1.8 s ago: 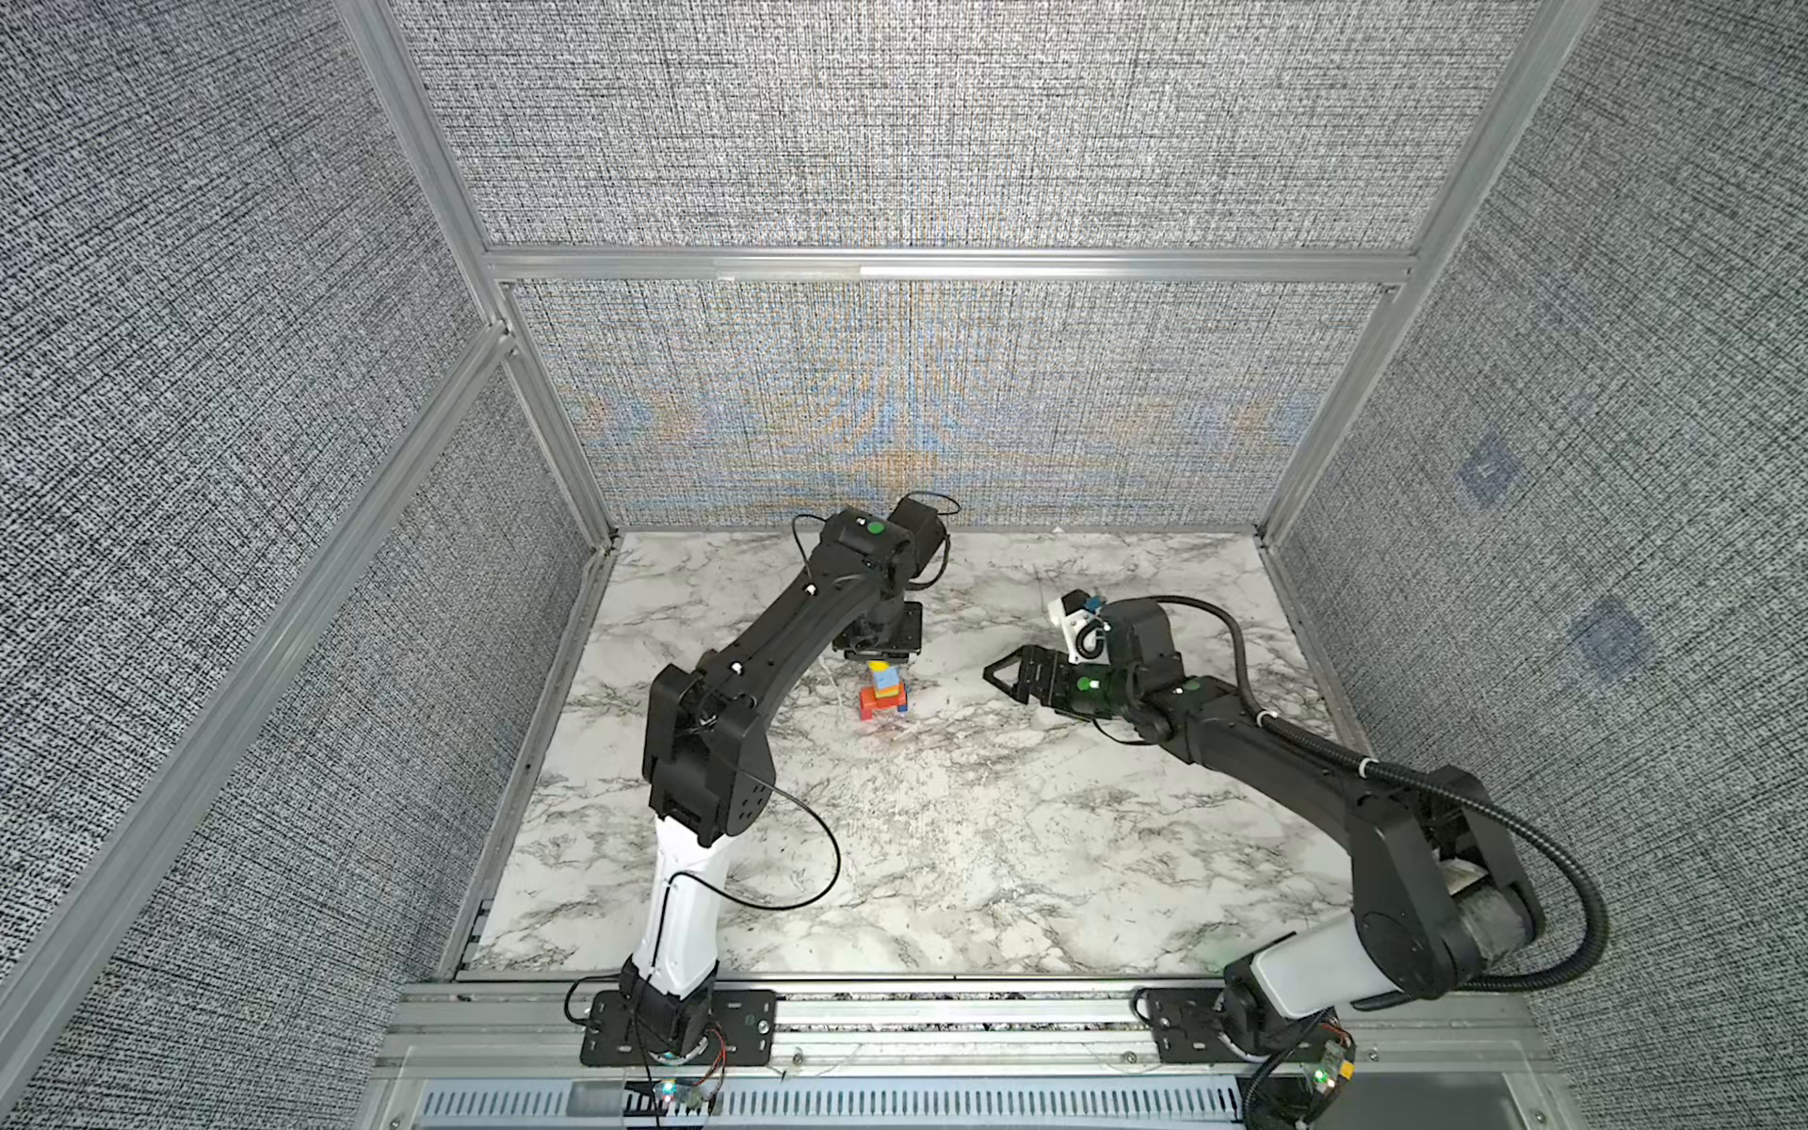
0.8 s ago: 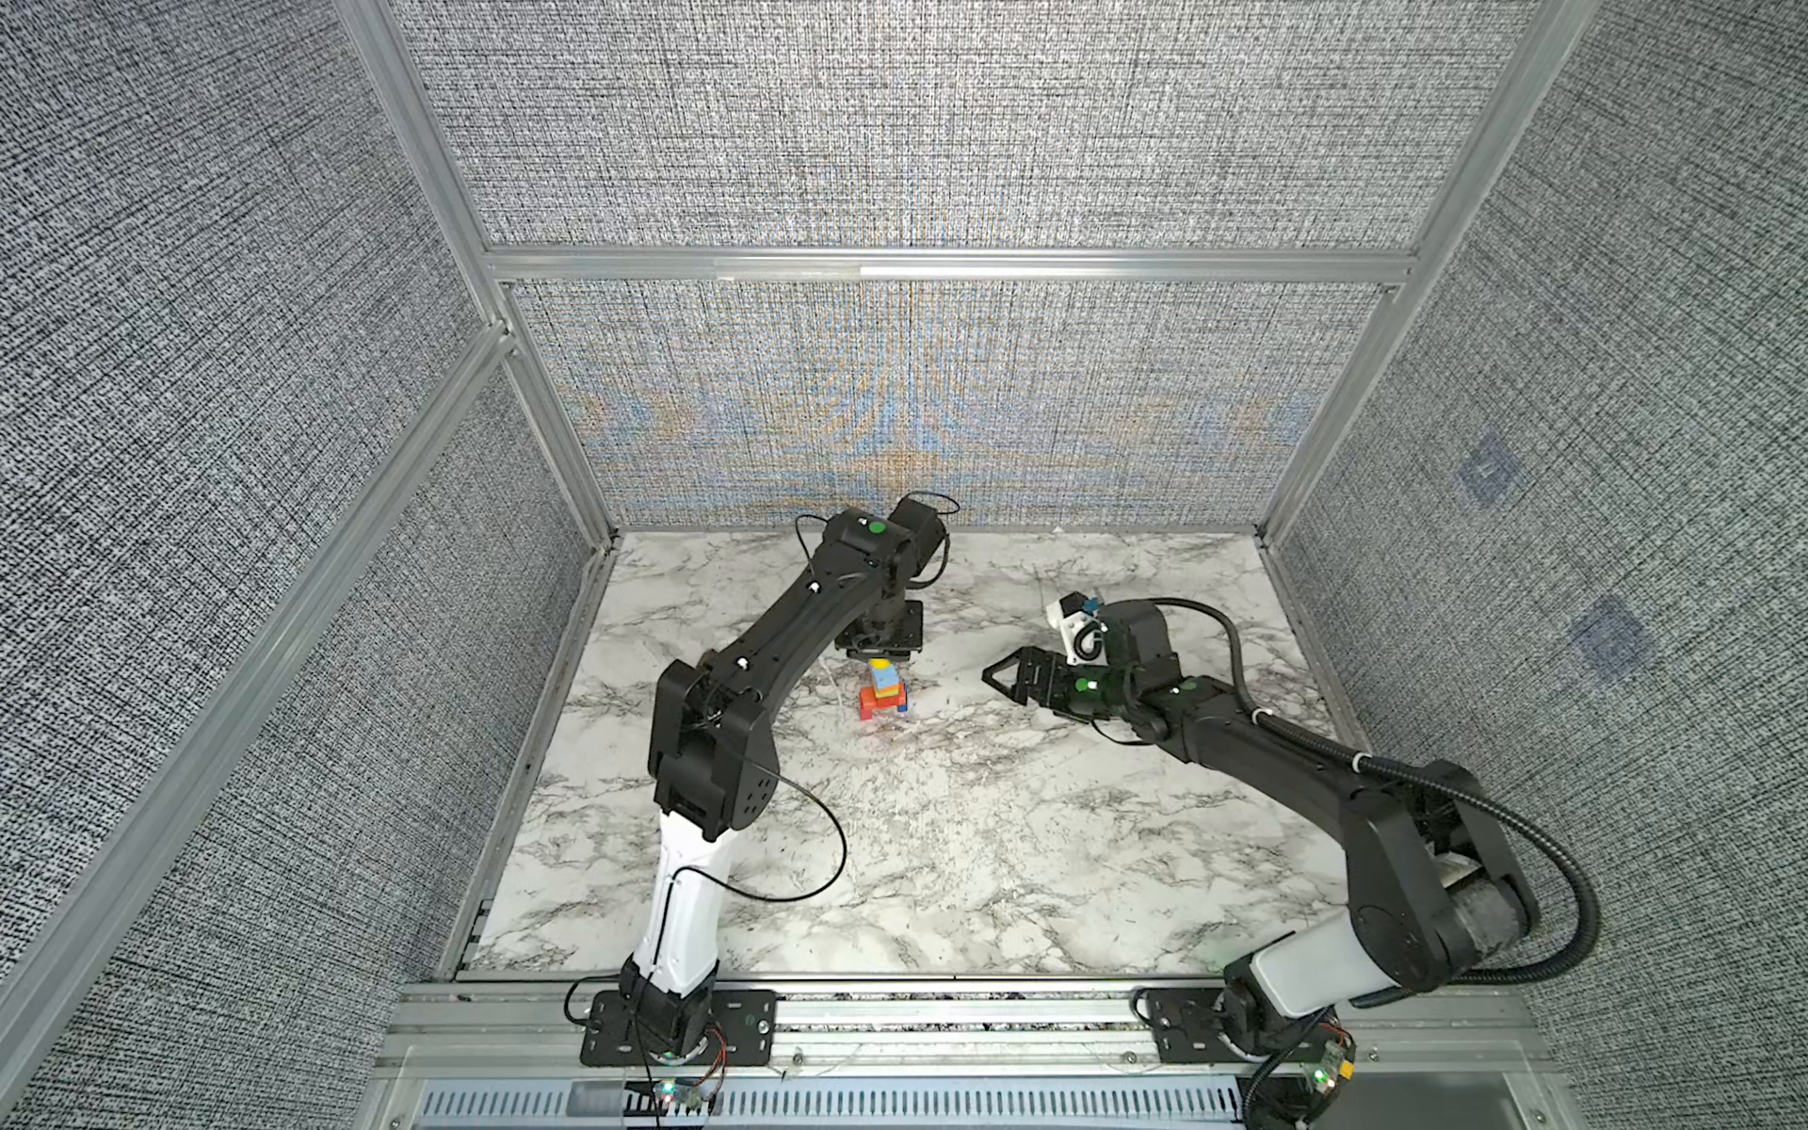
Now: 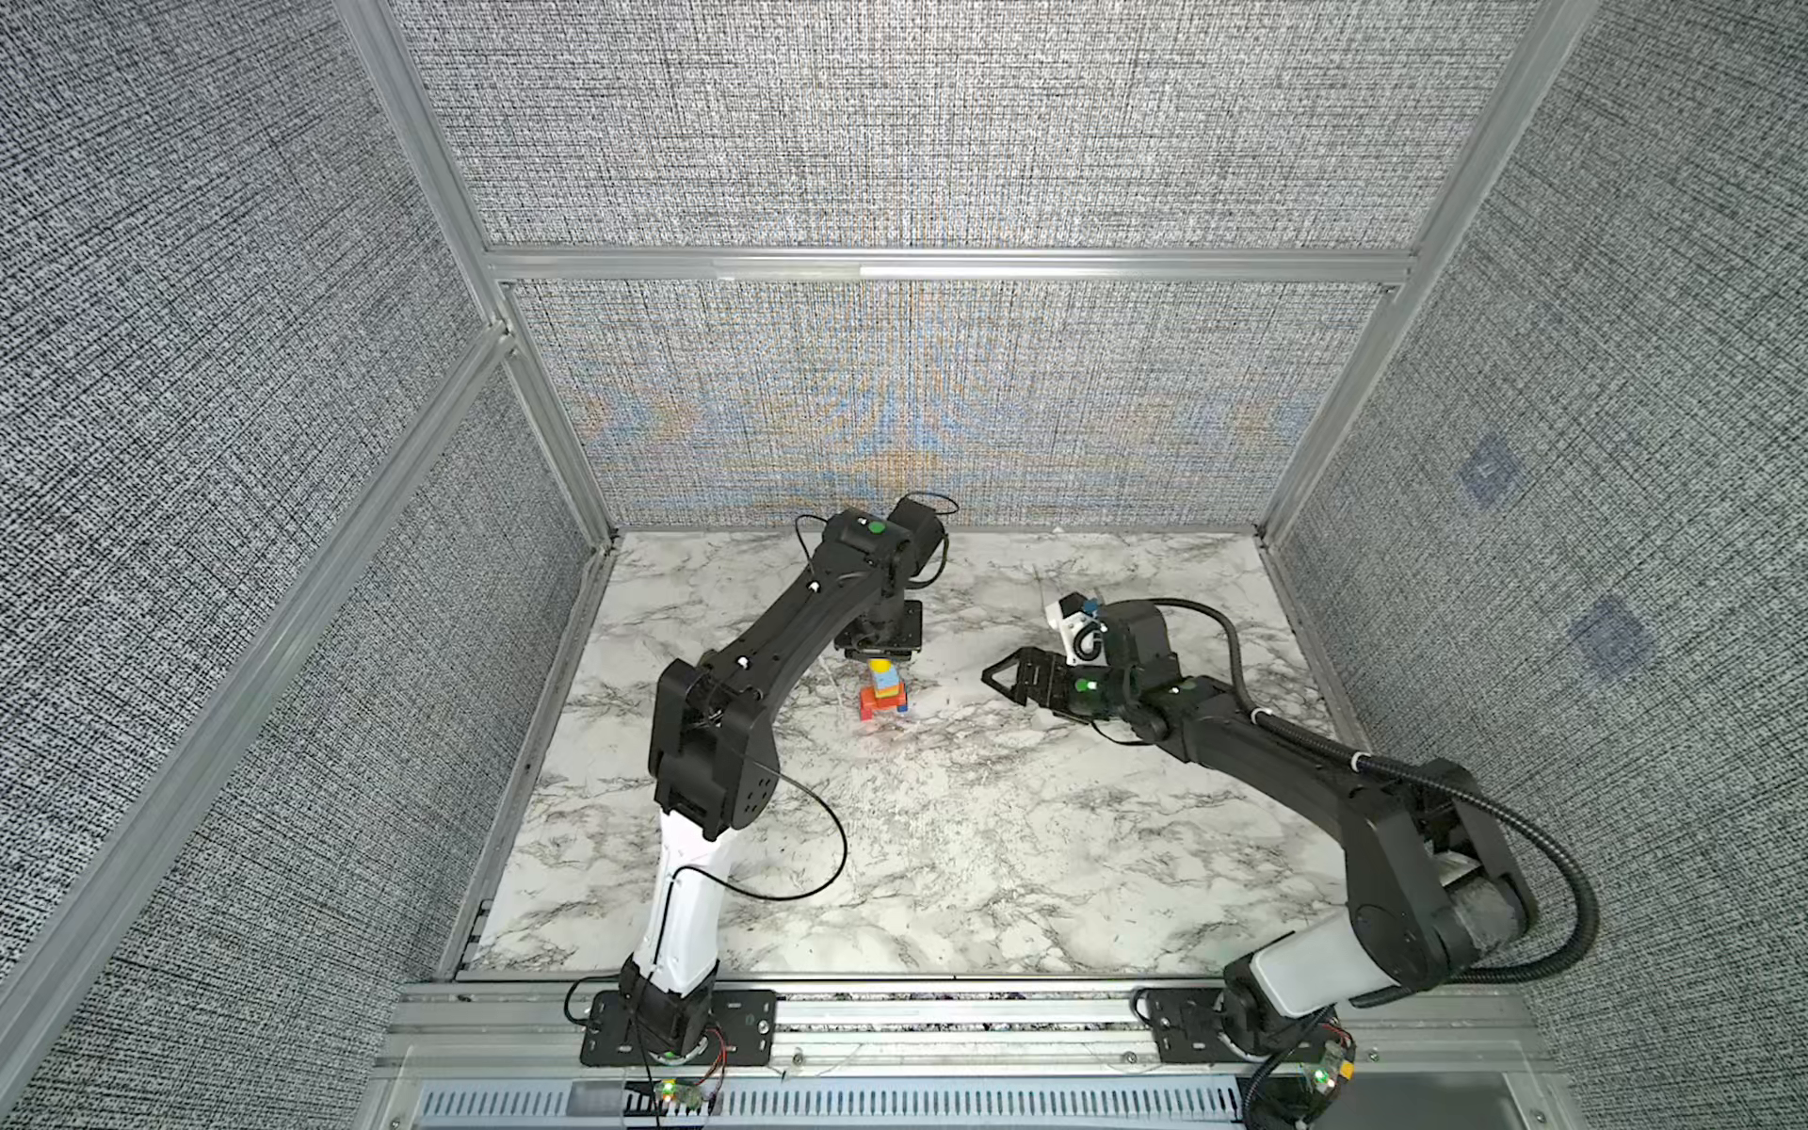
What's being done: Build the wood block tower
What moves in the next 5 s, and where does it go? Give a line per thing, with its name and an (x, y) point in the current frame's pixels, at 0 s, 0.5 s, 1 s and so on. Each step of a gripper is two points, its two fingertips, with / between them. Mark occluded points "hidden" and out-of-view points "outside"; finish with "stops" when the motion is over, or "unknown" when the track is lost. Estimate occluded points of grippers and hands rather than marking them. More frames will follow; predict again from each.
robot's left gripper: (867, 658)/(894, 659) (858, 653)/(902, 655) (772, 636)/(850, 633) (671, 708)/(737, 675) (684, 704)/(729, 667) (683, 687)/(720, 655) (687, 686)/(719, 657) (689, 678)/(717, 654) (689, 676)/(719, 650) (681, 685)/(713, 656) (675, 697)/(706, 669)

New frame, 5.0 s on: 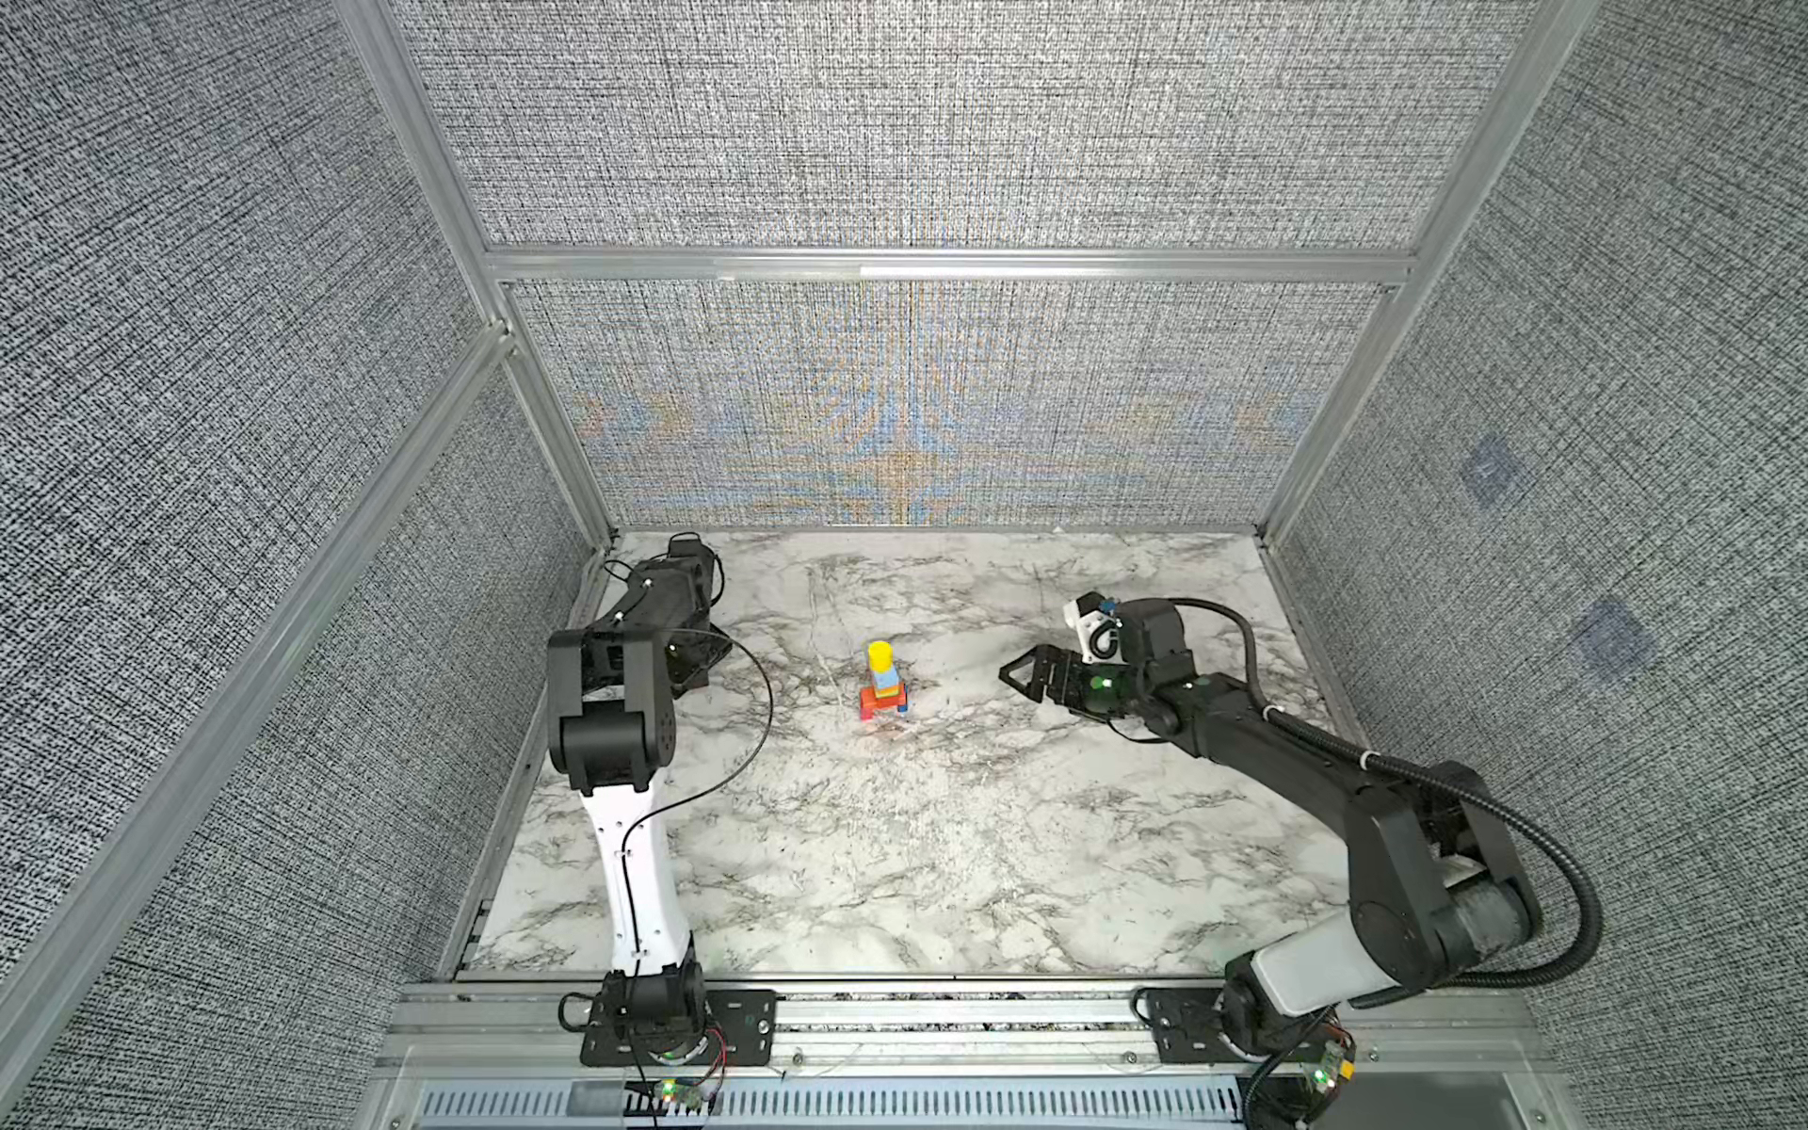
dark brown wooden block: hidden hidden hidden hidden hidden (734, 633) (789, 612) (845, 616) (863, 626) (871, 636) (876, 643)
robot's left gripper: (675, 697)/(706, 669) (677, 708)/(705, 682) (673, 705)/(697, 682) (678, 696)/(693, 682) (679, 695)/(696, 681) (712, 650)/(732, 639) (776, 607)/(800, 602) (841, 611)/(865, 610) (859, 631)/(883, 632) stops

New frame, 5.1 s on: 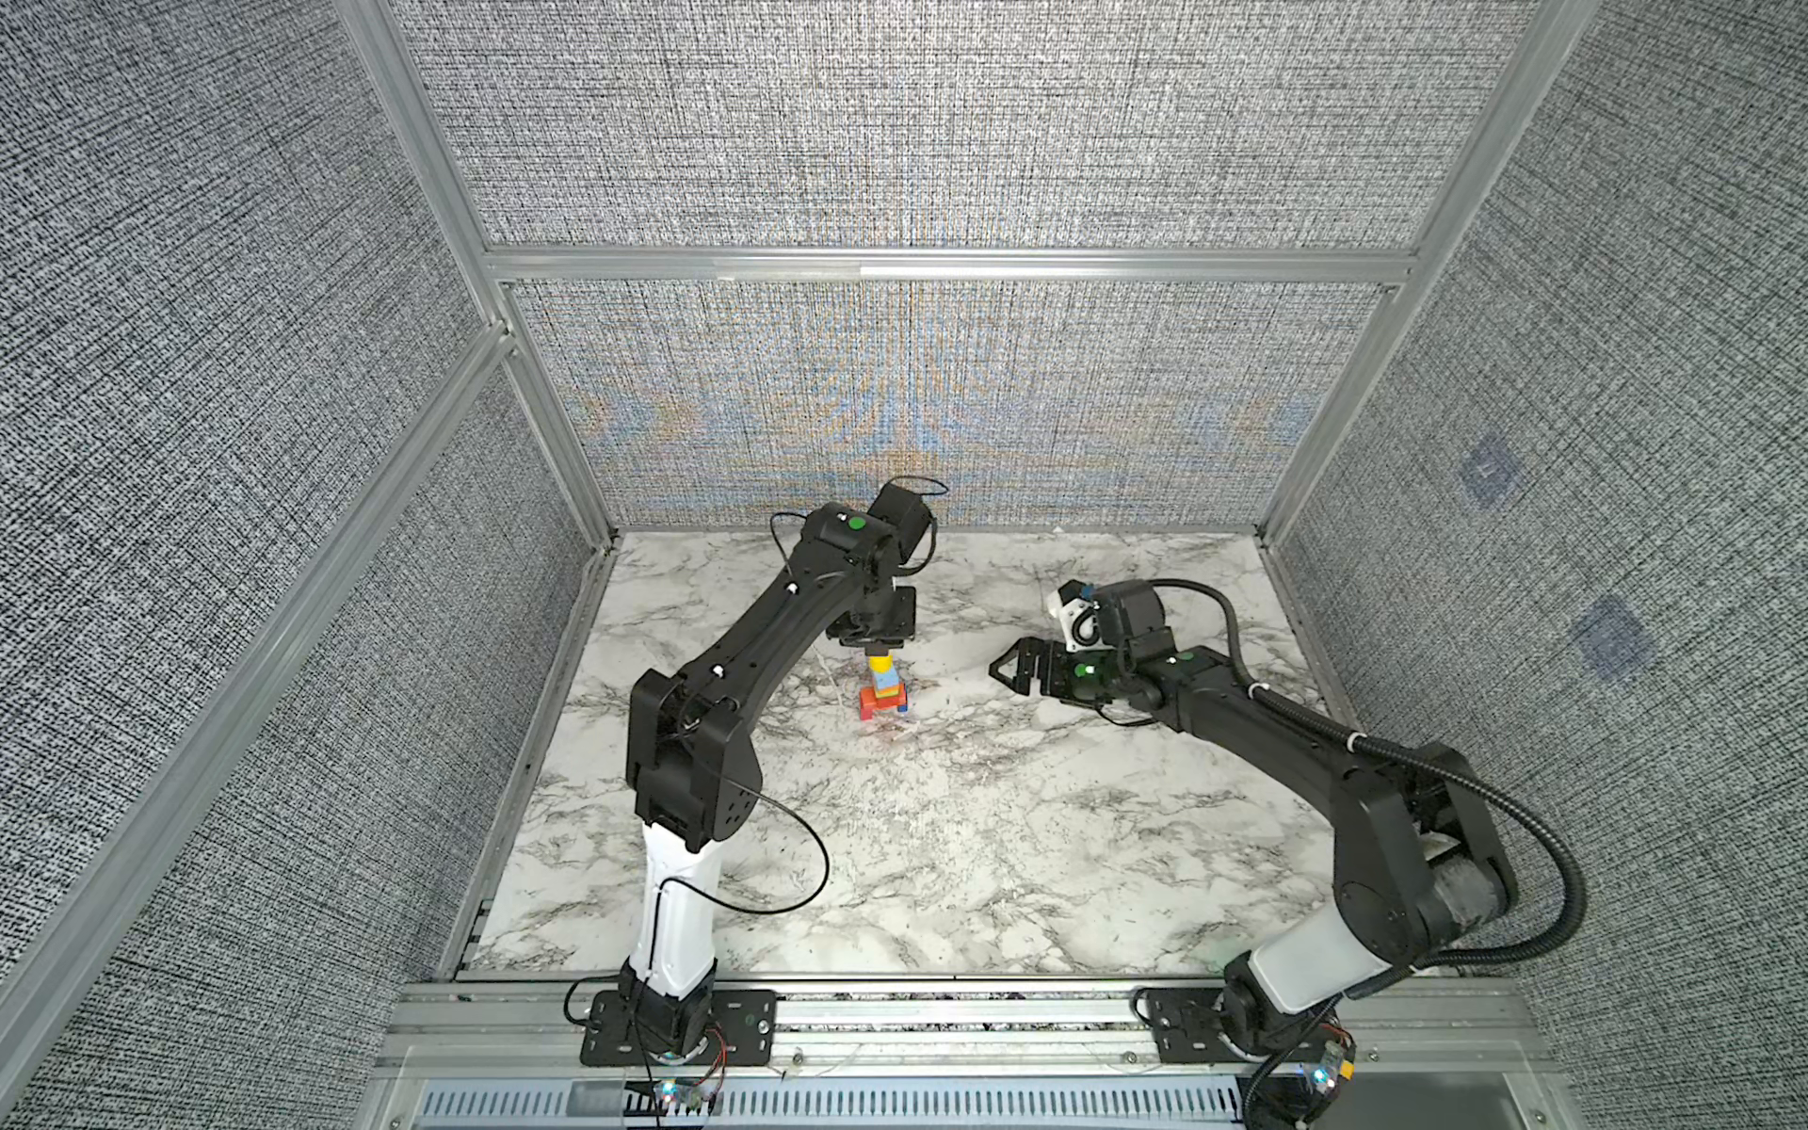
robot's left gripper: (867, 642)/(890, 642) (866, 645)/(889, 645) (869, 647)/(892, 647) (866, 643)/(896, 644) (855, 636)/(901, 638) (807, 614)/(886, 615) (678, 668)/(770, 658) (620, 737)/(708, 714) (596, 716)/(675, 683) (604, 694)/(677, 671) (607, 690)/(676, 665)
robot's right gripper: (991, 670)/(1040, 683) (990, 671)/(1040, 683) (990, 672)/(1039, 684) (990, 673)/(1039, 685) (990, 673)/(1039, 685) (1000, 655)/(1051, 665) (1058, 686)/(1117, 690) (1092, 738)/(1160, 729) (1116, 728)/(1190, 718) (1136, 702)/(1211, 699) (1140, 684)/(1214, 682)

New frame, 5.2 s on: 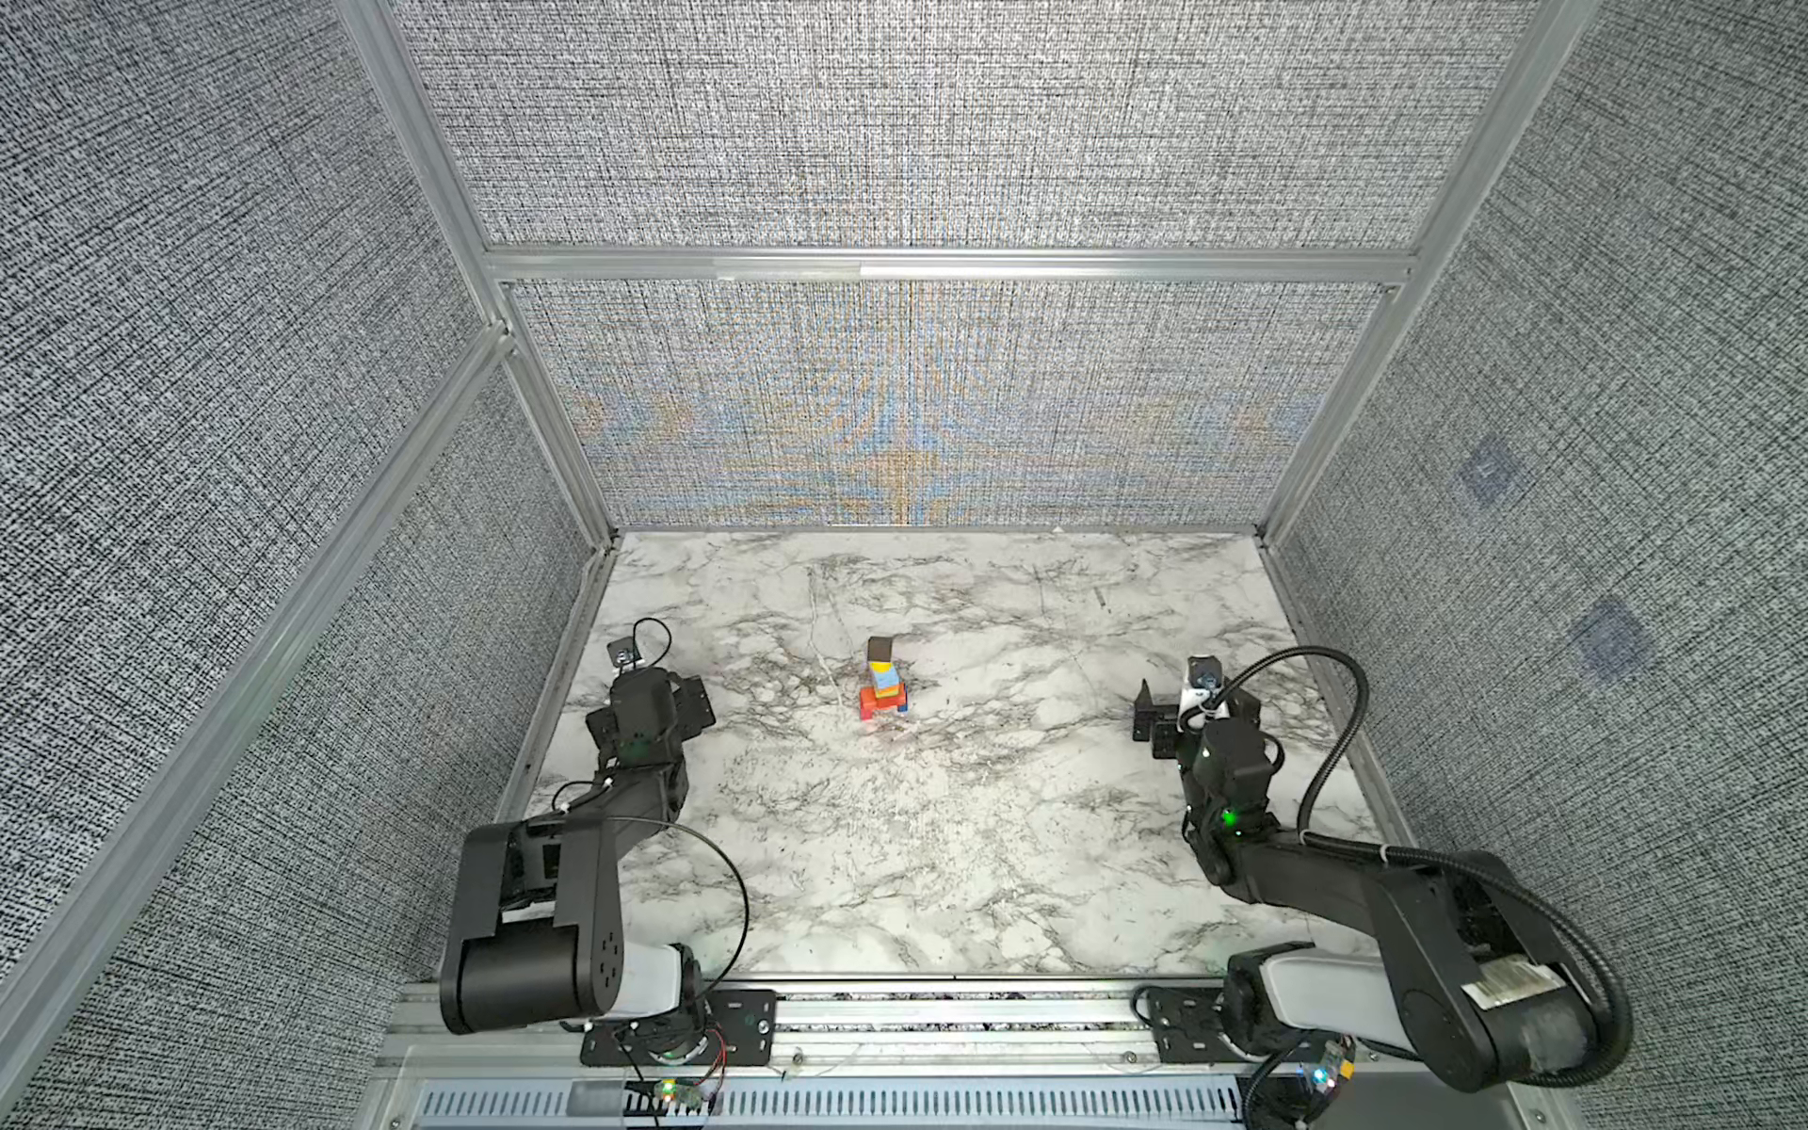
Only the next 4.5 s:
robot's left gripper: (615, 710)/(684, 686) (598, 735)/(667, 700) (655, 702)/(724, 693) (650, 680)/(720, 671) stops

